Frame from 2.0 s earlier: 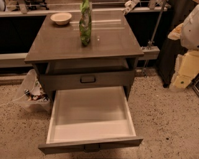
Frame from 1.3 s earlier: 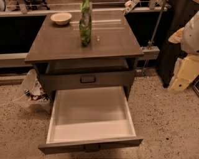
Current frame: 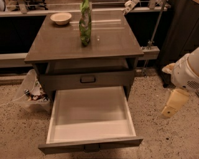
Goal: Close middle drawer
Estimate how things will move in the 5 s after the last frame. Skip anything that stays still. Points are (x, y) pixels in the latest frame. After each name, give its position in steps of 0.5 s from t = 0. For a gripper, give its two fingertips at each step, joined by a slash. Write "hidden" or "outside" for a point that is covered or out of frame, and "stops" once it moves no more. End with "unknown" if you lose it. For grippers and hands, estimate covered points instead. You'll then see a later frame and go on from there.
robot gripper: (163, 70)/(163, 117) (168, 79)/(166, 123) (168, 86)/(167, 120) (166, 93)/(166, 112) (164, 99)/(164, 105) (163, 103)/(164, 107) (161, 110)/(161, 114) (158, 115)/(159, 118) (156, 118)/(156, 122) (154, 123)/(155, 127) (153, 133)/(154, 136)

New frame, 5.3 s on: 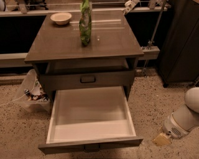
robot gripper: (152, 139)/(153, 142) (150, 143)/(151, 146) (149, 147)/(150, 151) (143, 158)/(144, 158) (143, 158)/(144, 158) (140, 158)/(141, 158) (138, 152)/(139, 155) (136, 151)/(137, 154) (132, 150)/(133, 153) (127, 150)/(128, 153) (126, 150)/(127, 153)

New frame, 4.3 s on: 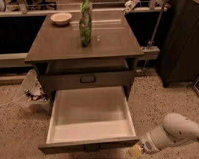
robot gripper: (128, 150)/(129, 153) (126, 150)/(127, 153) (123, 148)/(124, 152) (122, 150)/(124, 153) (121, 149)/(122, 152) (119, 147)/(120, 150) (118, 146)/(120, 149) (117, 146)/(119, 149) (116, 143)/(117, 146) (115, 140)/(116, 143) (113, 138)/(114, 141)

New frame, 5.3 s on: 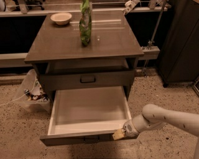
gray drawer with white interior: (90, 113) (90, 112) (90, 112) (90, 112) (90, 112) (90, 112) (90, 112) (90, 111) (90, 110) (90, 109) (90, 107)
robot gripper: (112, 135)/(113, 138) (111, 125)/(112, 128) (111, 122)/(112, 125) (111, 125)/(112, 128) (111, 127)/(113, 130) (112, 131)/(113, 134) (114, 136)/(115, 139) (113, 135)/(114, 138) (111, 132)/(113, 136) (110, 130)/(111, 133) (109, 125)/(110, 128)

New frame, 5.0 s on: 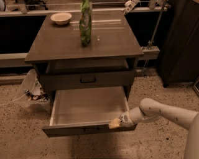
gray drawer with white interior: (90, 107) (90, 107) (90, 107) (90, 106) (90, 106) (90, 104) (89, 101) (89, 100) (89, 98) (89, 97) (89, 96)
robot gripper: (109, 125)/(110, 128) (109, 125)/(110, 128) (109, 126)/(110, 129) (109, 127)/(110, 129) (109, 126)/(110, 129) (109, 122)/(110, 125) (109, 114)/(111, 117) (109, 115)/(110, 118) (107, 113)/(109, 116) (107, 109)/(108, 112) (106, 108)/(107, 111)

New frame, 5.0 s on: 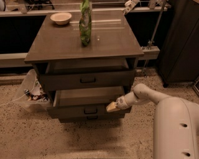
gray drawer with white interior: (89, 96) (89, 96) (90, 95) (89, 94) (89, 94) (89, 93) (89, 93) (89, 92) stops
robot gripper: (106, 108)/(107, 111) (105, 109)/(106, 112) (106, 110)/(107, 113) (106, 108)/(107, 111) (106, 107)/(108, 110) (107, 105)/(109, 108) (109, 102)/(110, 105) (110, 101)/(110, 104) (110, 100)/(111, 104) stops

